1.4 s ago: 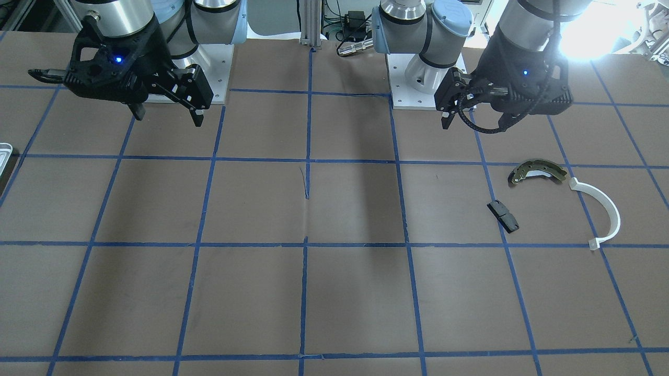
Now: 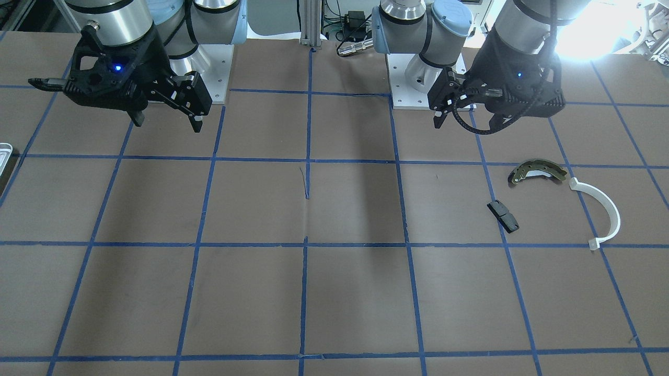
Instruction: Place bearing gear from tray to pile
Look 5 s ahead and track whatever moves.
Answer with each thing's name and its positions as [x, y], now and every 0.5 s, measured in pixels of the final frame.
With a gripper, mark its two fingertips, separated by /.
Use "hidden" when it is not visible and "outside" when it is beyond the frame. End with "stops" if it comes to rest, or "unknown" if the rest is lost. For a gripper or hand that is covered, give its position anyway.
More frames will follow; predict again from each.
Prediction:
robot's right gripper: [197, 129]/[143, 123] [145, 128]/[91, 118] [53, 105]/outside outside outside outside outside outside outside outside outside

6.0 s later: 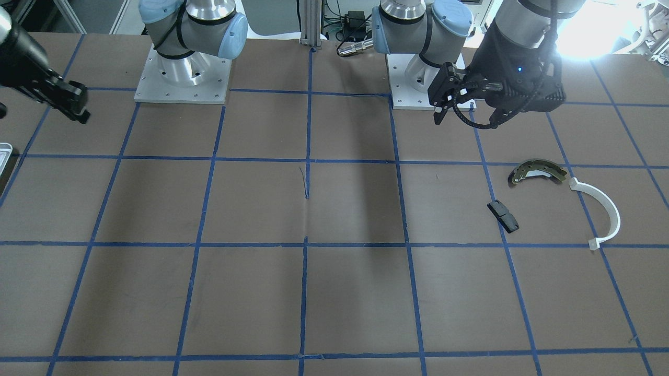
robot's left gripper: [488, 125]/[437, 121] [488, 123]/[438, 120] [490, 123]/[439, 120] [489, 123]/[439, 120] [487, 125]/[437, 122] [450, 150]/[402, 148] [387, 193]/[345, 192] [370, 212]/[333, 212] [365, 215]/[329, 216] [363, 219]/[328, 221] [355, 225]/[334, 226]
robot's right gripper: [125, 131]/[118, 129] [257, 178]/[250, 177] [313, 207]/[307, 206] [328, 215]/[313, 212] [298, 208]/[256, 202] [153, 148]/[103, 147] [29, 114]/outside outside outside outside outside

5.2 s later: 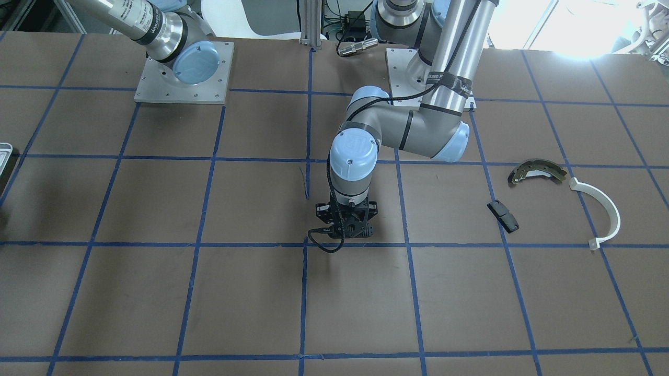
robot's left gripper: [350, 227]/[339, 227] [363, 234]/[353, 234] [448, 240]/[438, 239] [542, 227]/[533, 225] [557, 215]/[549, 214] [567, 226]/[537, 222] [549, 232]/[510, 226] [532, 233]/[493, 229] [529, 232]/[490, 229] [524, 226]/[485, 224] [520, 226]/[482, 225]
robot's right gripper: outside outside outside outside outside outside outside outside [104, 167]/[94, 164] [240, 197]/[231, 194] [313, 226]/[303, 223]

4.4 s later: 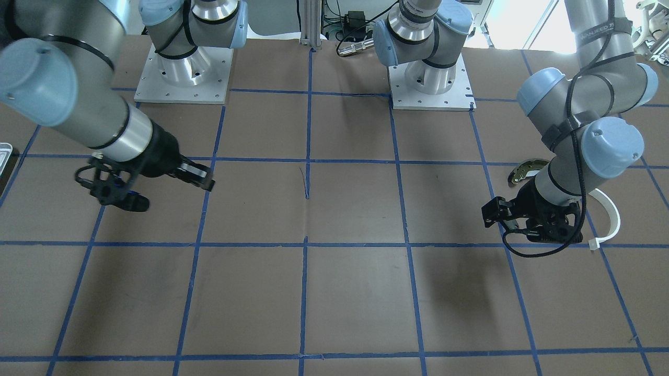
robot's left gripper: [525, 227]/[487, 225] [521, 226]/[483, 224] [512, 228]/[474, 227] [503, 229]/[465, 229] [466, 228]/[429, 232] [401, 230]/[368, 246] [365, 243]/[337, 268] [359, 252]/[332, 277] [352, 262]/[337, 277] [355, 272]/[350, 276] [433, 260]/[428, 262]
robot's right gripper: [207, 186]/[198, 182] [303, 222]/[294, 219] [317, 229]/[307, 226] [322, 233]/[290, 222] [276, 230]/[238, 215] [221, 208]/[176, 194] [206, 169]/[152, 158] [201, 152]/[148, 149] [183, 155]/[127, 151] [176, 150]/[120, 144] [174, 149]/[118, 143]

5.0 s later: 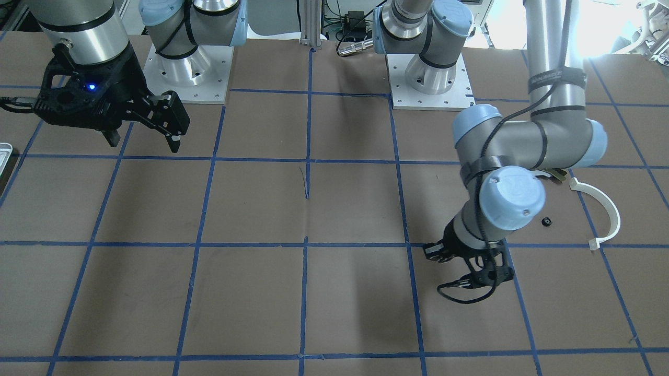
robot's left gripper: [442, 258]/[436, 259] [501, 233]/[496, 233] [531, 221]/[526, 221] [530, 220]/[525, 220] [531, 221]/[527, 221] [547, 220]/[528, 220] [564, 215]/[532, 216] [567, 216]/[531, 218] [520, 194]/[474, 199] [473, 137]/[425, 140] [480, 124]/[431, 126]

